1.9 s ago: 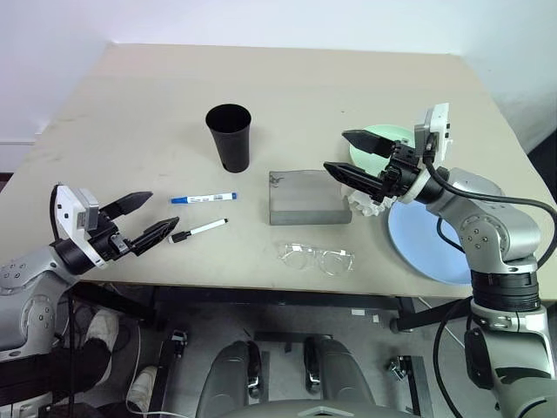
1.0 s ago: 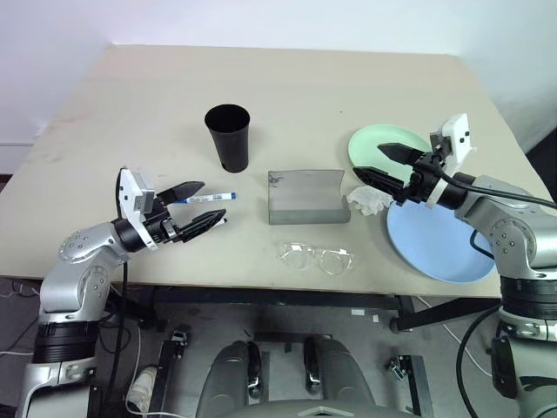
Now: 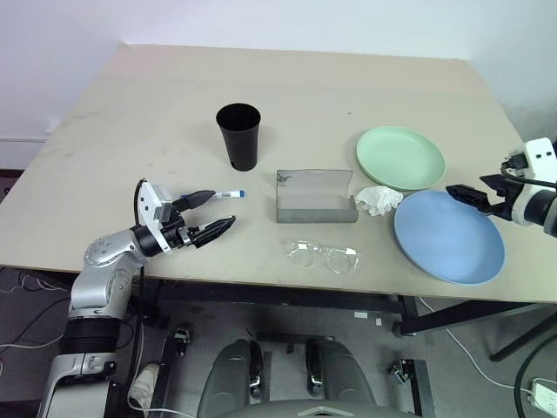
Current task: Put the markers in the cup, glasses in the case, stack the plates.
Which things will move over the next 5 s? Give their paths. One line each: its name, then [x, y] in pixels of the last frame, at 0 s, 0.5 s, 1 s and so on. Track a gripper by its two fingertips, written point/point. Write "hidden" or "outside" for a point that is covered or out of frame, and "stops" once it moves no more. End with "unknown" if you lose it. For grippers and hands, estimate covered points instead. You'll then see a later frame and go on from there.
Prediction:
blue plate: [449, 237] [448, 236] [442, 232] [431, 206] [414, 132] [402, 135] [396, 143] [392, 148] stops
crumpled white tissue: [378, 199] [377, 199] [375, 199] [370, 195] [372, 195] [374, 194] [373, 193] [372, 193] [376, 194] [373, 194] [386, 168]
left gripper: [216, 192]/[236, 218] [219, 185]/[239, 211] [224, 179]/[245, 207] [223, 180]/[243, 207] [215, 187]/[235, 214] [201, 197]/[220, 224] [195, 201]/[215, 227] [195, 206]/[215, 231] [191, 203]/[211, 229] [195, 199]/[215, 226] [197, 197]/[216, 224]
right gripper: [480, 178]/[446, 188] [492, 214]/[463, 219] [480, 216]/[472, 215] [475, 187]/[469, 186] [463, 124]/[458, 120] [448, 132]/[445, 125] [439, 141]/[436, 134] [434, 148]/[420, 134] [399, 141]/[374, 152] [391, 181]/[371, 193] [398, 163]/[384, 171]

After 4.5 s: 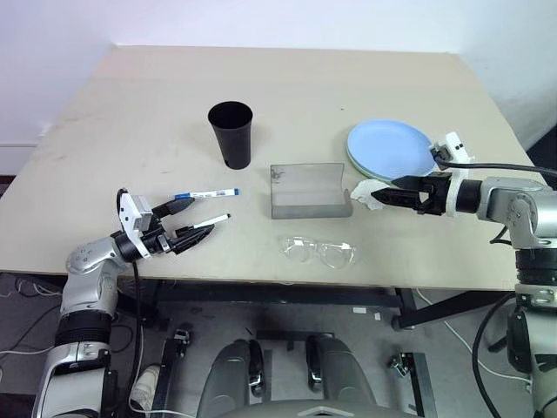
crumpled white tissue: [373, 194] [386, 168] [398, 142] [401, 119] [378, 146] [373, 152] stops
clear glasses: [319, 252] [319, 251] [319, 251] [319, 251] [320, 251] [321, 250] [321, 250] [322, 242] [321, 233] [321, 229] [318, 223]
left gripper: [195, 199]/[215, 226] [197, 197]/[216, 224] [199, 195]/[218, 223] [199, 197]/[219, 225] [199, 203]/[219, 230] [202, 202]/[222, 230] [206, 200]/[226, 228] [209, 202]/[227, 231] [210, 206]/[228, 235] [210, 204]/[230, 234] [214, 198]/[234, 228]
right gripper: [391, 181]/[371, 193] [398, 163]/[384, 171] [405, 145]/[397, 148] [411, 118]/[401, 123] [404, 116]/[379, 129] [369, 160]/[352, 179] [329, 216]/[325, 240] [311, 231]/[313, 257] [308, 223]/[312, 251] [304, 219]/[308, 248] [311, 206]/[310, 233]

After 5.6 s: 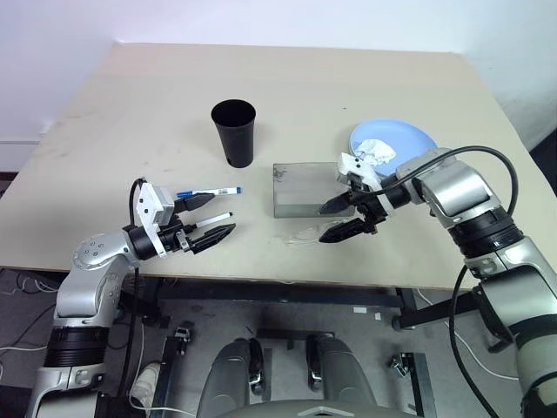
clear glasses: [319, 233] [318, 239] [321, 249] [321, 250] [321, 250] [321, 250] [321, 250] [323, 250] [323, 242] [317, 215] [307, 188]
left gripper: [215, 195]/[236, 225] [216, 195]/[237, 225] [217, 196]/[237, 226] [219, 203]/[236, 234] [224, 219]/[238, 252] [230, 224]/[242, 258] [232, 220]/[245, 254] stops
right gripper: [319, 212]/[319, 240] [322, 231]/[325, 261] [323, 233]/[327, 263] [318, 228]/[321, 255] [317, 233]/[322, 261] [319, 233]/[325, 263] [321, 239]/[327, 266] [323, 247]/[327, 268] [322, 244]/[323, 251] [315, 217]/[316, 224] [306, 189]/[306, 196]

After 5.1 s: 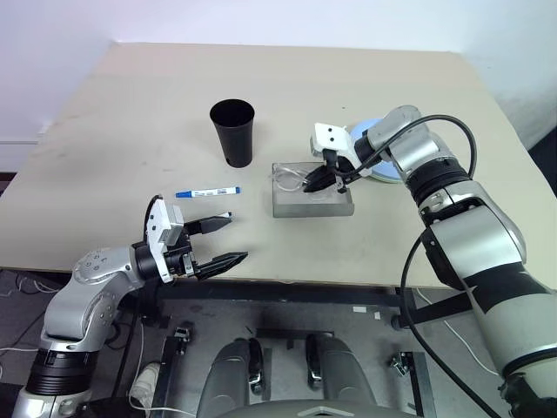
clear glasses: [305, 183] [311, 199] [312, 205] [312, 206] [312, 207] [311, 208] [311, 210] [310, 212] stops
grey glasses case: [312, 191] [311, 192] [311, 200] [310, 206] stops
left gripper: [232, 219]/[248, 253] [228, 219]/[245, 253] [227, 219]/[243, 253] [224, 222]/[239, 256] [221, 225]/[236, 259] [225, 225]/[239, 259] [228, 221]/[243, 254] [226, 221]/[241, 254] [224, 221]/[239, 254] [225, 214]/[239, 246] [226, 213]/[242, 246]
right gripper: [304, 184]/[304, 191] [311, 199]/[314, 207] [310, 201]/[317, 216] [311, 198]/[315, 219] [312, 197]/[311, 219] [313, 199]/[311, 219] [313, 198]/[311, 218] [305, 177]/[302, 195] [298, 157]/[294, 171] [315, 151]/[313, 154] [317, 176]/[315, 180]

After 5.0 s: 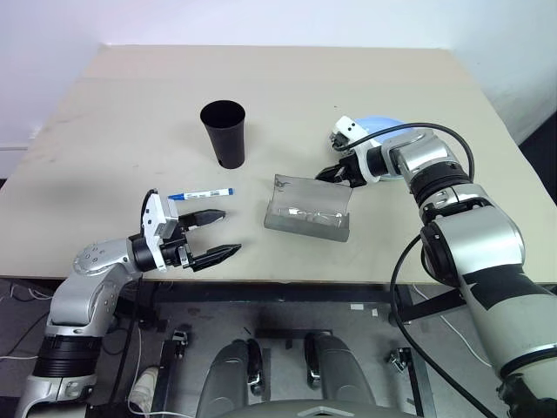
blue plate: [386, 148] [386, 148] [386, 148] [386, 148] [393, 150] [395, 149] [395, 149] [395, 149] [397, 149] [401, 150] [402, 150]
crumpled white tissue: hidden hidden [366, 150] [366, 150] [372, 152] [376, 151] [376, 151] [376, 151] [378, 151] [382, 152] [382, 152]
grey glasses case: [309, 208] [309, 213] [307, 220] [307, 220] [312, 220] [314, 220] [315, 220] [315, 219] [316, 219] [320, 218] [321, 218]
white marker with black cap: [197, 225] [197, 225] [197, 225] [197, 225] [203, 224] [203, 224] [205, 223] [206, 219] [207, 209] [219, 119] [214, 37]
left gripper: [226, 213]/[242, 246] [228, 210]/[244, 242] [223, 201]/[240, 233] [208, 199]/[226, 228] [173, 201]/[194, 226] [198, 197]/[203, 214] [213, 206]/[216, 222] [217, 205]/[220, 220] [214, 199]/[216, 207] [221, 108]/[225, 111] [211, 20]/[219, 21]
right gripper: [317, 176]/[315, 180] [311, 189]/[309, 193] [307, 210]/[305, 213] [293, 218]/[292, 222] [288, 198]/[286, 202] [292, 194]/[290, 198] [300, 194]/[299, 198] [304, 196]/[303, 199] [306, 195]/[305, 199] [304, 194]/[303, 197] [303, 188]/[302, 191]

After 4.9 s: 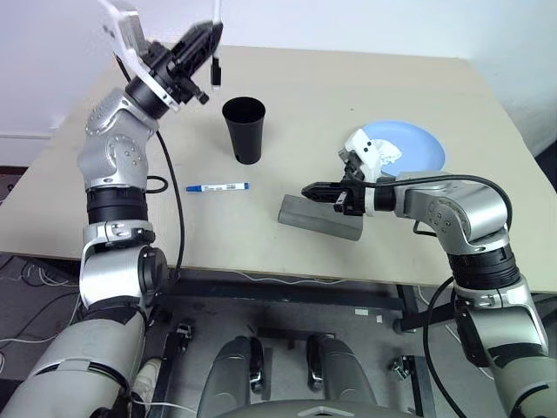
white marker with black cap: [217, 40] [202, 26] [222, 48] [233, 59] [239, 64] [250, 119] hidden hidden hidden hidden hidden
left gripper: [214, 23]/[223, 24] [198, 8]/[205, 9] [218, 37]/[226, 37] [231, 47]/[238, 48] [236, 50]/[245, 52] [225, 48]/[260, 61] [214, 64]/[246, 85] [202, 103]/[224, 132] [220, 155]/[231, 186] [219, 172]/[224, 203] [220, 170]/[229, 199]
right gripper: [303, 189]/[302, 192] [304, 184]/[303, 187] [308, 182]/[307, 185] [312, 185]/[311, 189] [315, 187]/[314, 191] [318, 186]/[317, 190] [315, 185]/[314, 189] [309, 186]/[308, 189] stops

